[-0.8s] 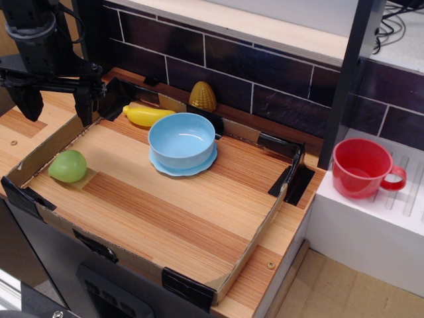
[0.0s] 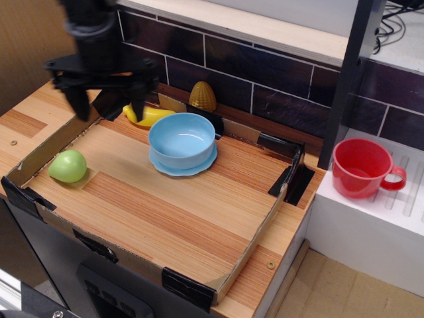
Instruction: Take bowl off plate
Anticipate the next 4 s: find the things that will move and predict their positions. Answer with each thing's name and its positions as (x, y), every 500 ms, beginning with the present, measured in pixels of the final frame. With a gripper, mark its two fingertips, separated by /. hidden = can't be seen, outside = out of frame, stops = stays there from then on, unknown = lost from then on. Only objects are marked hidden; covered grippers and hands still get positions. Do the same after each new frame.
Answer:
light blue bowl: (182, 140) (182, 140) (182, 140) (182, 140) (181, 145) (176, 149) (177, 203) (181, 229) (185, 233)
black robot gripper: (83, 120)/(138, 121) (144, 132)/(198, 129) (184, 144)/(233, 140) (196, 152)/(231, 153) (206, 150)/(221, 152) (203, 148)/(218, 151) (205, 206)/(221, 209) (193, 226)/(226, 227) (155, 186)/(212, 183)

